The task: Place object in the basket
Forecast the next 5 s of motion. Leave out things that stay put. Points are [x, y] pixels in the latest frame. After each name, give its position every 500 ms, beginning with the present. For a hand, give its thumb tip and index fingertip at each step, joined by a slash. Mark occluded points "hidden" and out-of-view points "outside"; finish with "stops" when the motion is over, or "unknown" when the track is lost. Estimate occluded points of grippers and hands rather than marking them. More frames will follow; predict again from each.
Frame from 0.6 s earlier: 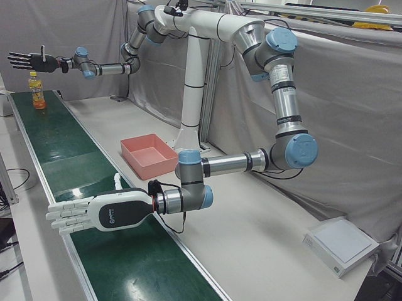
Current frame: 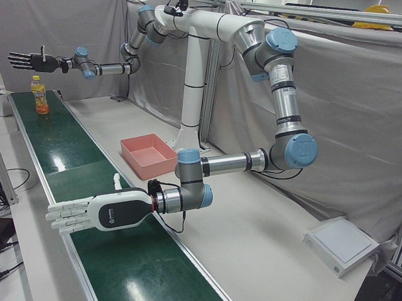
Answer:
yellow-capped drink bottle: [40, 96] [42, 100] [45, 104] [47, 108] [50, 112] [53, 116] [56, 120] [59, 125] [63, 131] [67, 138] [71, 144]
right robot hand: [116, 174]/[49, 208] [117, 171]/[49, 202] [117, 167]/[49, 196] [117, 164]/[49, 191] [117, 162]/[49, 190] [117, 162]/[49, 190] [116, 162]/[50, 190] [116, 162]/[50, 191] [114, 160]/[48, 188] [111, 157]/[46, 185] [108, 154]/[43, 181]

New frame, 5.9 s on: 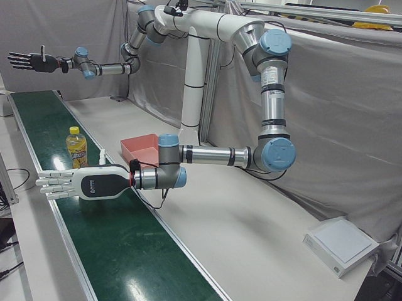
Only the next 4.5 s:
yellow-capped drink bottle: [78, 156] [83, 164] [89, 171] [98, 158] [106, 144] [115, 131] [127, 128] [140, 124] [146, 126] [146, 140]
right robot hand: [102, 150]/[39, 174] [103, 149]/[39, 171] [104, 147]/[41, 167] [109, 136]/[60, 149] [113, 124]/[80, 132] [118, 113]/[99, 114] [130, 110]/[114, 112] [142, 108]/[128, 110] [149, 111]/[134, 113] [158, 112]/[125, 113]

